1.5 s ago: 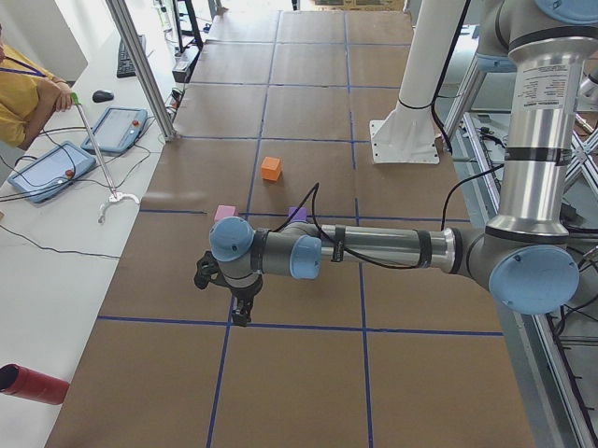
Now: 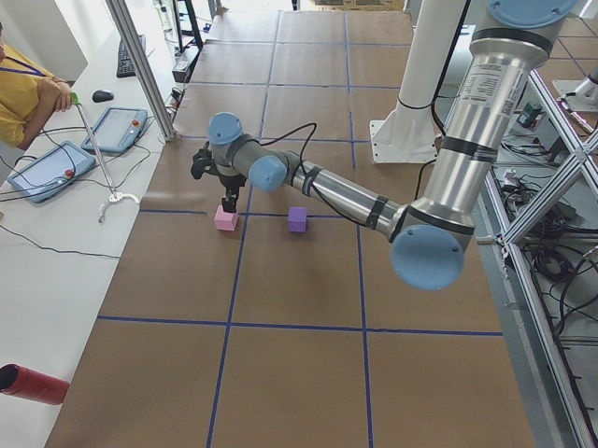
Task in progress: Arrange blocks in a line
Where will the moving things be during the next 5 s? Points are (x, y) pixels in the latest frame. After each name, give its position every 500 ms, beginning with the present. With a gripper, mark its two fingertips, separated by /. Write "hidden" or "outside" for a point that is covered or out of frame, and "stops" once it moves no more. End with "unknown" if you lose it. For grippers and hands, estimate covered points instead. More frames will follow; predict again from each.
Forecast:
orange block: hidden hidden hidden (271, 169) (271, 169) (265, 187) (258, 206) (257, 217) (259, 219) stops
black robot gripper: (228, 212)/(231, 206) (241, 199)/(244, 193) (254, 187)/(256, 181) (267, 175)/(269, 168) (269, 178)/(271, 171) (264, 196)/(265, 189) (258, 214)/(259, 206) (255, 225)/(256, 217) (255, 228)/(257, 219) (248, 226)/(250, 219) (240, 262)/(242, 255)

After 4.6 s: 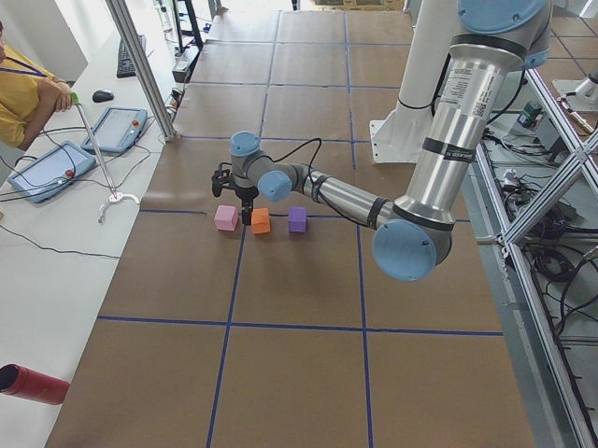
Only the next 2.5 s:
black robot gripper: (246, 225)/(248, 218) (238, 272)/(241, 265) (230, 319)/(234, 311) (234, 328)/(238, 320) (240, 329)/(243, 321) (246, 329)/(249, 322)

